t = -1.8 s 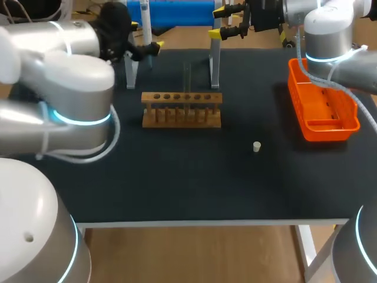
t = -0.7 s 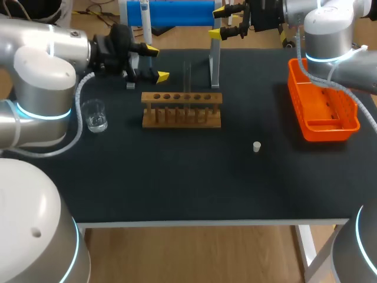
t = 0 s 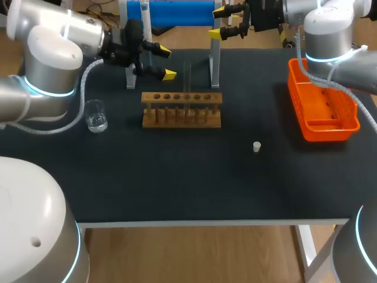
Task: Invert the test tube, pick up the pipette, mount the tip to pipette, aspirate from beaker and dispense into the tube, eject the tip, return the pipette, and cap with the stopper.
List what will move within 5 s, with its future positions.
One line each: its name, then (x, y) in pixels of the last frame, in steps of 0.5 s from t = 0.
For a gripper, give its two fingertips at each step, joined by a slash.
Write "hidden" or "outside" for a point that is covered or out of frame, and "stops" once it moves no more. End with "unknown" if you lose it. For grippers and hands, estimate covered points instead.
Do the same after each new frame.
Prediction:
robot's left gripper: (171, 55)/(175, 73) (180, 59)/(184, 76) (189, 62)/(193, 79) (191, 69)/(196, 86) (193, 68)/(197, 85) (192, 68)/(197, 85) (191, 70)/(195, 87) (190, 69)/(194, 87) (193, 71)/(198, 89) (194, 73)/(200, 92) (195, 73)/(200, 92)

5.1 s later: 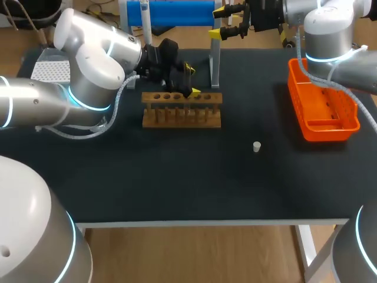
robot's right gripper: (207, 33)/(211, 16) (229, 46)/(231, 28) (271, 81)/(274, 59) (283, 107)/(285, 82) (284, 109)/(286, 83) (281, 136)/(284, 113) (277, 148)/(283, 127) (267, 157)/(273, 136) (259, 154)/(264, 139) (254, 154)/(260, 138) (251, 153)/(258, 139)

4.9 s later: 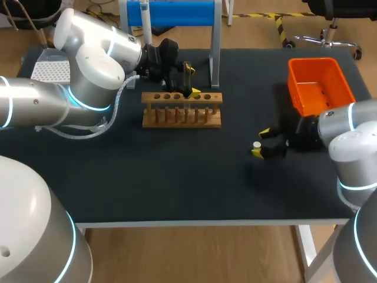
small white stopper: (257, 147) (257, 147) (257, 147) (257, 147) (256, 147) (257, 148) (258, 135) (258, 117) (256, 96) (255, 74) (254, 73)
robot's right gripper: (252, 153)/(258, 138) (251, 153)/(257, 140) (251, 150)/(256, 141) (250, 151)/(255, 142) (251, 149)/(253, 144) (253, 149)/(255, 145) (254, 141)/(256, 138) (255, 114)/(257, 110) (257, 88)/(258, 84) (251, 75)/(252, 71) (250, 74)/(251, 70)

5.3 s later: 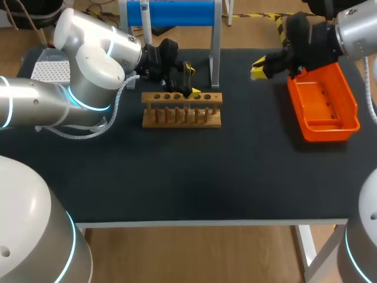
small white stopper: (254, 73) (238, 68) (211, 60) (198, 60) (192, 58) (189, 62) (190, 61) (189, 59) (188, 56) (187, 58) (187, 61)
robot's right gripper: (250, 74)/(251, 70) (234, 69)/(235, 65) (207, 60)/(208, 56) (193, 60)/(194, 57) (187, 58)/(189, 55) (185, 62)/(187, 59) (185, 61)/(187, 58) (185, 56)/(186, 53) (183, 56)/(184, 53) (182, 60)/(183, 57) (182, 65)/(184, 62)

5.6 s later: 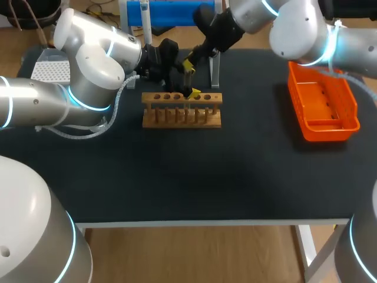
robot's right gripper: (183, 67)/(185, 63) (180, 72)/(189, 58) (183, 69)/(192, 54) (187, 68)/(195, 53) (191, 61)/(194, 53) (191, 55)/(191, 55) (189, 55)/(189, 55) (186, 52)/(186, 52) (185, 53)/(185, 53) (183, 55)/(183, 55) (182, 59)/(182, 59)

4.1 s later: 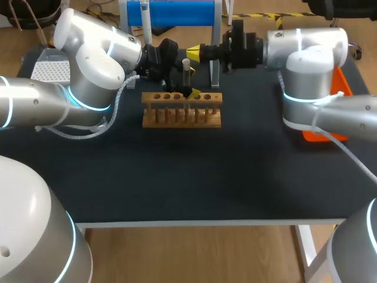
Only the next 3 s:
robot's right gripper: (185, 54)/(185, 54) (183, 56)/(183, 56) (182, 59)/(182, 59) (182, 59)/(182, 59) (183, 52)/(184, 49) (201, 46)/(203, 27) (228, 61)/(230, 38)

